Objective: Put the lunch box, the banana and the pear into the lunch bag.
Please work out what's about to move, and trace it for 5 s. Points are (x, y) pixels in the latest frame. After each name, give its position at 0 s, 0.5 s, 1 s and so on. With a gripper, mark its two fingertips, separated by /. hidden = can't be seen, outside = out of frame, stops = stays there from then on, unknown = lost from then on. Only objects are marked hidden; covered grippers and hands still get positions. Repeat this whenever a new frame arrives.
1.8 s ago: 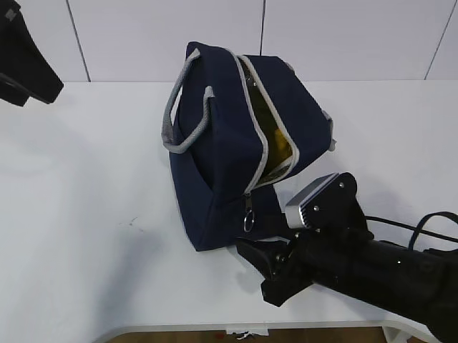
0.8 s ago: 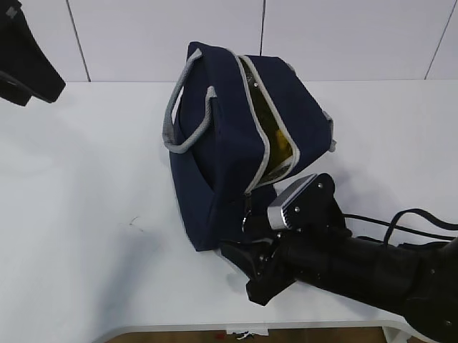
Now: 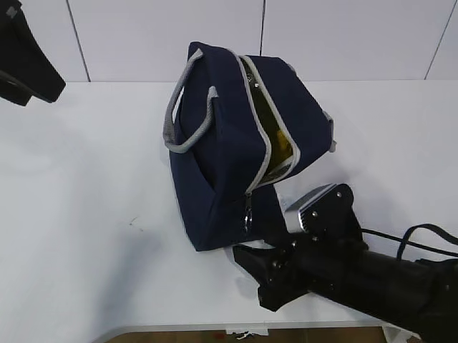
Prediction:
robot's left gripper: (33, 98)/(59, 95) (33, 98)/(59, 95) (33, 98)/(59, 95) (33, 98)/(59, 95) (33, 98)/(59, 95) (33, 98)/(59, 95) (38, 97)/(59, 95) (52, 92)/(70, 88) (57, 86)/(79, 80) (69, 91)/(91, 85) (56, 94)/(79, 92)
robot's right gripper: (234, 257)/(259, 238) (235, 242)/(261, 225) (228, 233)/(253, 216) (220, 241)/(244, 222) (225, 236)/(246, 220) (229, 238)/(247, 225) (235, 233)/(245, 226) (239, 229)/(239, 229) (242, 214)/(242, 214) (250, 207)/(250, 207) (269, 201)/(269, 201)

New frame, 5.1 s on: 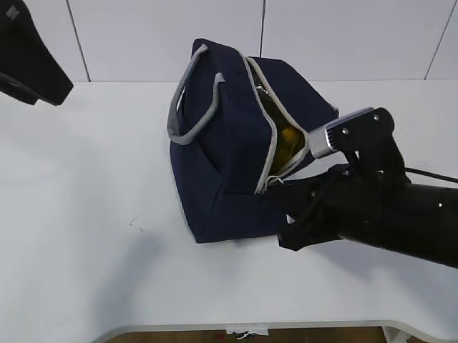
navy lunch bag: (243, 139) (239, 133) (230, 134) (221, 135) (216, 136) (215, 137) (213, 144) (209, 154) (208, 158) (207, 158) (203, 163)
robot's left gripper: (42, 96)/(66, 97) (37, 136)/(58, 140) (106, 188)/(123, 196) (150, 176)/(170, 184) (158, 142)/(179, 150) (174, 143)/(175, 143) (161, 161)/(161, 161) (153, 180)/(153, 180) (151, 185)/(151, 185) (150, 188)/(150, 188) (143, 168)/(146, 171)
robot's right gripper: (269, 198)/(269, 198) (260, 135)/(260, 135) (258, 93)/(258, 93) (205, 70)/(205, 70) (206, 68)/(206, 68) (202, 67)/(202, 67) (216, 43)/(216, 43) (238, 42)/(238, 42) (248, 25)/(248, 25) (236, 25)/(236, 25) (238, 28)/(238, 28)

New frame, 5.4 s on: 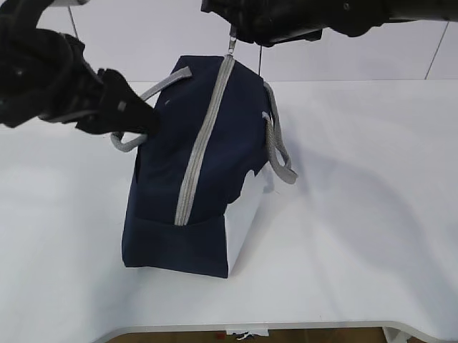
navy lunch bag: (200, 166) (200, 166) (198, 166) (189, 162) (174, 140) (153, 127) (175, 146) (191, 165) (193, 169) stops
robot's left gripper: (144, 119)/(165, 126) (188, 87)/(209, 88) (203, 100)/(204, 100) (187, 92)/(188, 92) (158, 53)/(159, 54) (143, 11)/(144, 12) (156, 43)/(157, 44) (175, 89)/(176, 90) stops
robot's right gripper: (237, 31)/(237, 31) (236, 32)/(236, 32) (237, 32)/(237, 32) (240, 30)/(240, 30) (255, 30)/(255, 30) (254, 46)/(254, 46) (258, 54)/(258, 54) (272, 78)/(272, 78) (273, 89)/(274, 89) (282, 85)/(290, 86) (273, 84)/(294, 87)

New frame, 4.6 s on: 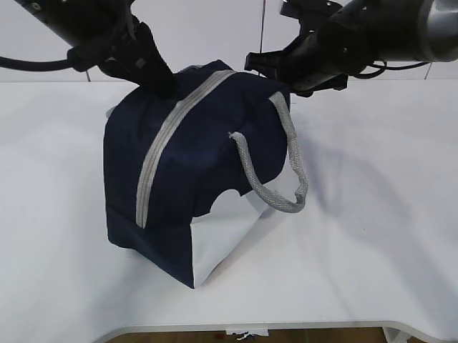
navy lunch bag: (192, 169) (193, 169) (195, 172) (198, 174) (199, 175) stops
robot's left gripper: (176, 89)/(176, 90) (176, 87)/(178, 89) (172, 70)/(186, 76) (120, 59)/(137, 64) (64, 50)/(83, 57) outside outside stops
robot's right gripper: (277, 85)/(289, 87) (276, 79)/(297, 80) (308, 57)/(331, 51) (339, 75)/(366, 69) (318, 36)/(348, 37) (342, 28)/(375, 33) outside outside stops

